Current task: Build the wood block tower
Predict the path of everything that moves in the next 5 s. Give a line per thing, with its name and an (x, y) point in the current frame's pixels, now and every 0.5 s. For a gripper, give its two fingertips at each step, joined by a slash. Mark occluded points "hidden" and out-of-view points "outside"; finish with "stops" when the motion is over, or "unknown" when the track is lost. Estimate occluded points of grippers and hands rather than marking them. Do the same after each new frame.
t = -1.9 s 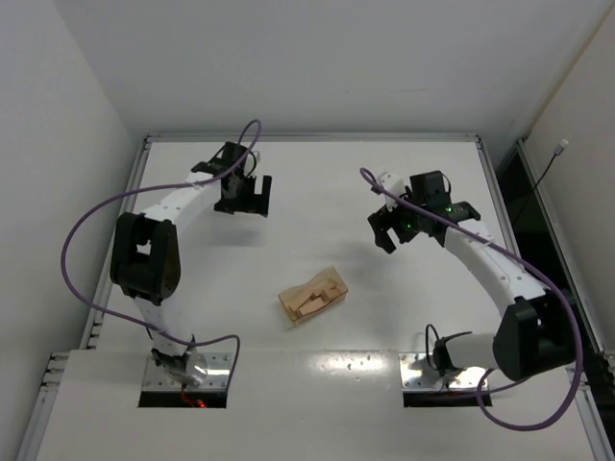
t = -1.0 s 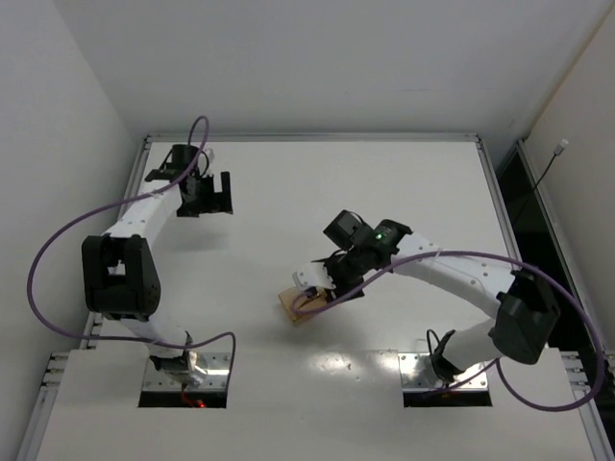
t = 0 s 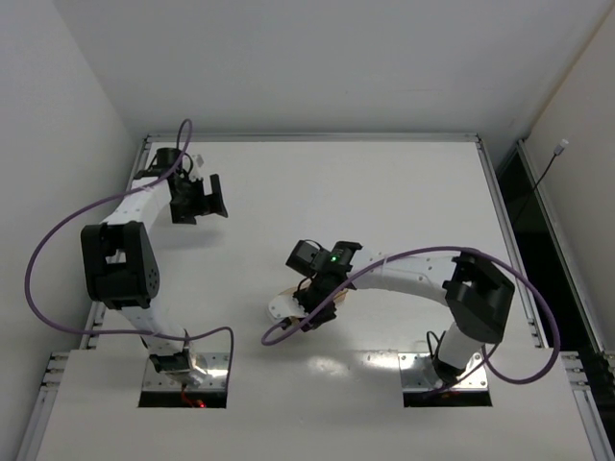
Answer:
translucent amber plastic bin: (313, 296) (312, 296) (309, 296) (311, 297) (301, 283) (281, 252) (282, 245) (287, 230) (293, 216) (290, 209) (279, 200)
wood block: hidden hidden hidden hidden hidden (268, 252) (271, 239) (279, 225) (287, 211) (289, 207) (298, 208)
wood block: hidden hidden hidden hidden hidden (276, 260) (276, 249) (283, 237) (310, 220) (319, 215) (319, 215)
wood block: hidden hidden hidden hidden hidden (279, 260) (282, 253) (288, 242) (303, 236) (309, 234) (309, 234)
wood block: hidden hidden hidden hidden hidden (290, 255) (289, 249) (295, 238) (329, 235) (343, 234) (343, 234)
wood block: hidden hidden hidden hidden hidden (293, 263) (292, 260) (297, 249) (323, 243) (334, 245) (334, 248)
wood block: (332, 293) hidden hidden (333, 296) (321, 285) (298, 263) (298, 262) (305, 252) (333, 254) (347, 255) (349, 255)
wood block: hidden hidden hidden hidden hidden (300, 257) (302, 254) (313, 236) (346, 246) (359, 250) (359, 250)
robot's left gripper: (200, 221)/(228, 214) (199, 221)/(226, 215) (202, 223)/(228, 216) (202, 223)/(229, 216) (202, 224)/(229, 217) (204, 227)/(228, 221) (187, 227)/(210, 220) (182, 239)/(205, 232) (184, 248)/(206, 241) (183, 251)/(206, 245) (180, 254)/(204, 249)
robot's right gripper: (312, 329)/(305, 320) (308, 325)/(303, 318) (308, 320)/(303, 312) (307, 319)/(303, 312) (302, 308)/(302, 308) (271, 247)/(271, 247) (278, 230)/(278, 230) (292, 213)/(292, 213) (304, 195)/(304, 195) (303, 192)/(303, 192) (290, 183)/(290, 183)

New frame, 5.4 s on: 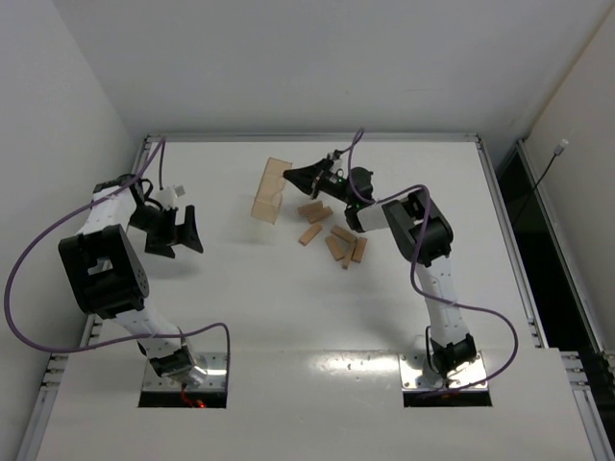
translucent amber plastic bin: (271, 190) (282, 178) (372, 207) (430, 184) (450, 184) stops
robot's left gripper: (179, 255)/(204, 249) (183, 252)/(207, 247) (193, 225)/(220, 225) (212, 194)/(241, 198) (220, 189)/(249, 194) (227, 194)/(255, 198) (283, 190)/(307, 203) (299, 199)/(322, 214) (315, 203)/(334, 219) (313, 202)/(331, 220) (315, 216)/(327, 232)
robot's right gripper: (285, 175)/(285, 175) (284, 167)/(284, 167) (364, 200)/(364, 200) (425, 159)/(425, 159) (440, 171)/(440, 171) (425, 165)/(445, 164) (391, 174)/(412, 167) (404, 201)/(429, 194) (403, 210)/(426, 203) stops

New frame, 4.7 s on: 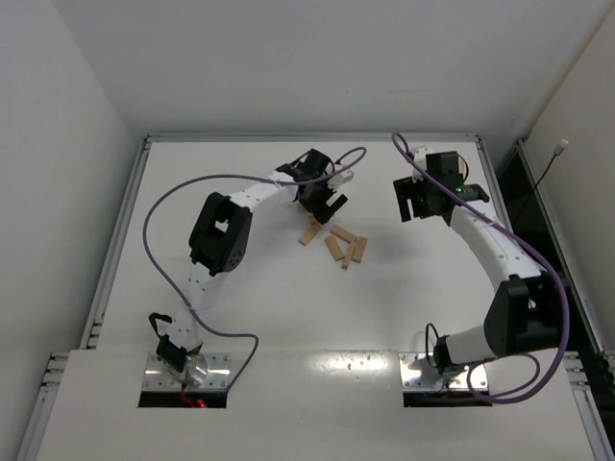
wood block: (321, 216) hidden hidden hidden (330, 212) (328, 211) (316, 229) (336, 247) (334, 234) (313, 240) (318, 243)
wood block: (309, 234) (309, 239) (309, 239) (309, 239) (309, 239) (309, 239) (308, 251) (307, 257) stops
wood block: (343, 234) (346, 235) (347, 235) (347, 234) (347, 234) (347, 234) (347, 234) hidden (352, 222) stops
wood block: (334, 248) (341, 261) (342, 263) (342, 263) (342, 263) (342, 263) (342, 263) (347, 265) stops
robot's left gripper: (312, 203)/(328, 221) (324, 231)/(334, 247) (326, 230)/(337, 244) (320, 210)/(334, 221) (328, 212)/(343, 222) (335, 210)/(339, 211) (312, 239)/(315, 241) (341, 253)/(344, 256) (335, 236)/(338, 238) (314, 244)/(318, 245) (318, 246)/(323, 246)
robot's right gripper: (402, 212)/(424, 205) (405, 215)/(427, 209) (406, 217)/(428, 212) (404, 217)/(426, 212) (403, 221)/(424, 216) (402, 223)/(423, 217) (402, 226)/(422, 221) (402, 227)/(422, 222) (403, 231)/(423, 226) stops

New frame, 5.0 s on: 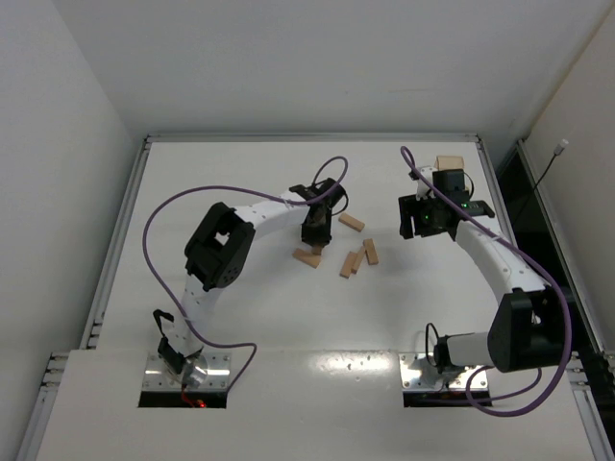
wood block: hidden hidden hidden hidden (305, 208) (305, 208) (305, 207) (307, 207) (313, 219) (321, 226) (325, 228)
robot's left gripper: (318, 246)/(323, 246) (325, 239)/(329, 239) (316, 236)/(341, 236) (325, 212)/(350, 222) (300, 189)/(319, 199) (299, 207)/(315, 219) (302, 207)/(315, 217) (303, 212)/(306, 213) (311, 225)/(316, 225) (325, 230)/(330, 230) (325, 233)/(330, 233)

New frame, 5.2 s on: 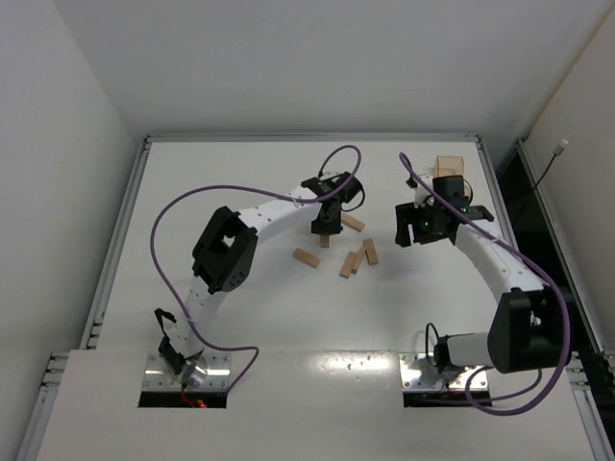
robot's left gripper: (325, 234)/(330, 234) (324, 234)/(329, 234) (322, 233)/(326, 233) (324, 233)/(328, 233) (324, 235)/(329, 235) (318, 235)/(339, 234) (319, 234)/(337, 234) (322, 231)/(328, 231) (314, 227)/(341, 227) (324, 202)/(353, 206) (259, 132)/(292, 129)
robot's right gripper: (397, 240)/(415, 236) (395, 235)/(414, 231) (394, 233)/(413, 229) (393, 232)/(412, 228) (393, 230)/(411, 226) (393, 230)/(411, 227) (393, 231)/(411, 227) (393, 231)/(411, 227) (393, 231)/(411, 227) (395, 231)/(415, 225) (366, 206)/(383, 196)

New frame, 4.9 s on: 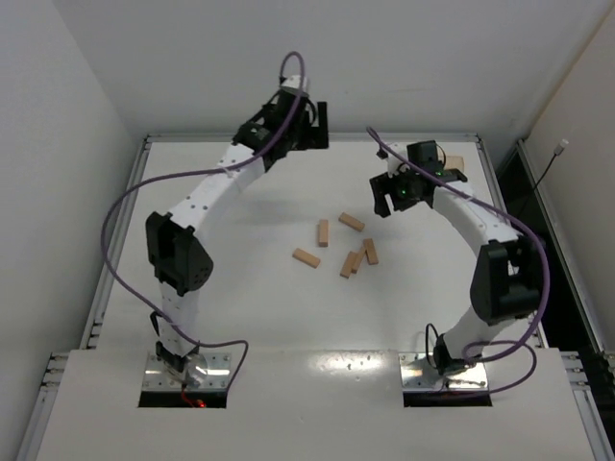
wood block: (352, 222) (352, 222) (351, 223) (351, 211) (346, 191) (317, 217) (314, 216) (317, 219) (322, 221) (323, 226) (324, 228)
robot's left gripper: (290, 138)/(324, 137) (195, 161)/(227, 153) (186, 164)/(217, 154) (188, 182)/(218, 169) (192, 214)/(220, 199) (191, 218)/(219, 202) (194, 226)/(222, 210) (196, 225)/(224, 209) (197, 223)/(225, 207) stops
robot's right gripper: (376, 211)/(394, 202) (347, 224)/(358, 214) (342, 229)/(352, 219) (354, 227)/(357, 224) (344, 186)/(349, 186) (314, 218)/(319, 218) (311, 218)/(316, 219) (317, 218)/(322, 218) (319, 221)/(324, 222) (321, 228)/(326, 228) (322, 229)/(326, 229)

